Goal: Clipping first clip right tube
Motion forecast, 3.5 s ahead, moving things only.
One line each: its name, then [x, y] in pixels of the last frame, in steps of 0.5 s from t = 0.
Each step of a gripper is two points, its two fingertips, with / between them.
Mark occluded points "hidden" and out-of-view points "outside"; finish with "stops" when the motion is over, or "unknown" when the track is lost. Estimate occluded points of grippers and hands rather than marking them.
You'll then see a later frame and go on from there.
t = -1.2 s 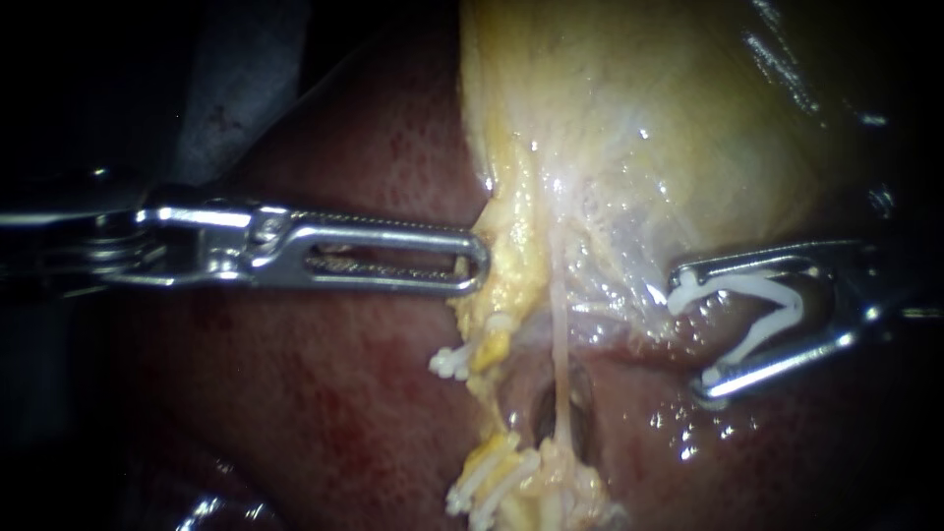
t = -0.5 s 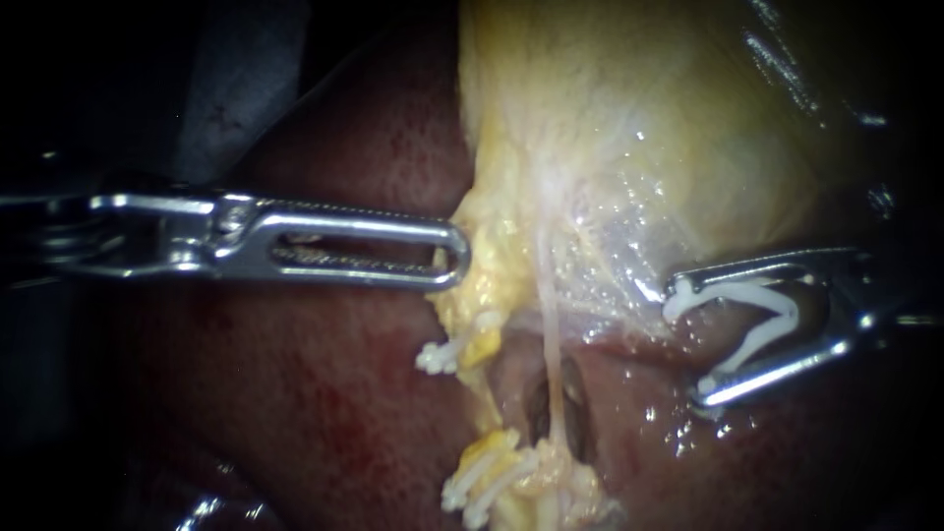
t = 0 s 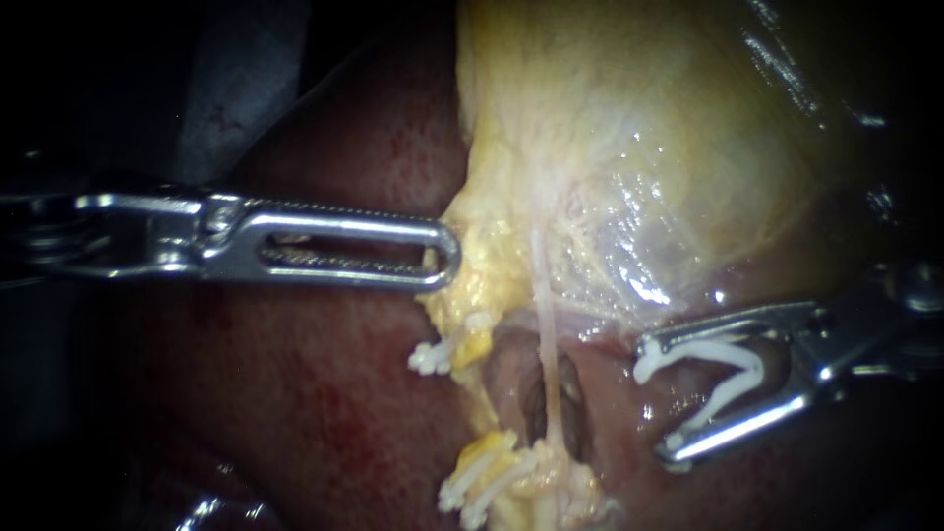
white surgical clip: [706, 383] [662, 409] [624, 422] [606, 407] [585, 408] [567, 409] stops
right gripper: [640, 344]/[659, 459] [603, 374]/[618, 478] [570, 390]/[584, 486] [556, 376]/[569, 470] [535, 377]/[546, 467] [517, 382]/[527, 463] [512, 403]/[520, 450] [507, 414]/[513, 432]

